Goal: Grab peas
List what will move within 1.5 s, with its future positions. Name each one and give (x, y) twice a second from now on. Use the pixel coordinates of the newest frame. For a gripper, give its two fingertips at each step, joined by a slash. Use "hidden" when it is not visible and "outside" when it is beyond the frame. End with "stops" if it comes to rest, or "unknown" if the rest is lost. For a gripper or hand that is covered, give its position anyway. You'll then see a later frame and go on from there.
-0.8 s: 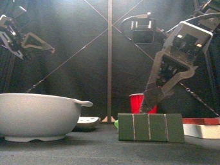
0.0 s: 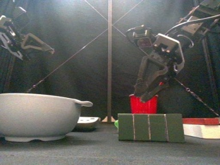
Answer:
green pea pod: (133, 127) (133, 127) (133, 124) (131, 116)
right gripper: (136, 96)/(142, 102) (138, 116)/(145, 120) (138, 123)/(142, 126) (134, 116)/(137, 119)

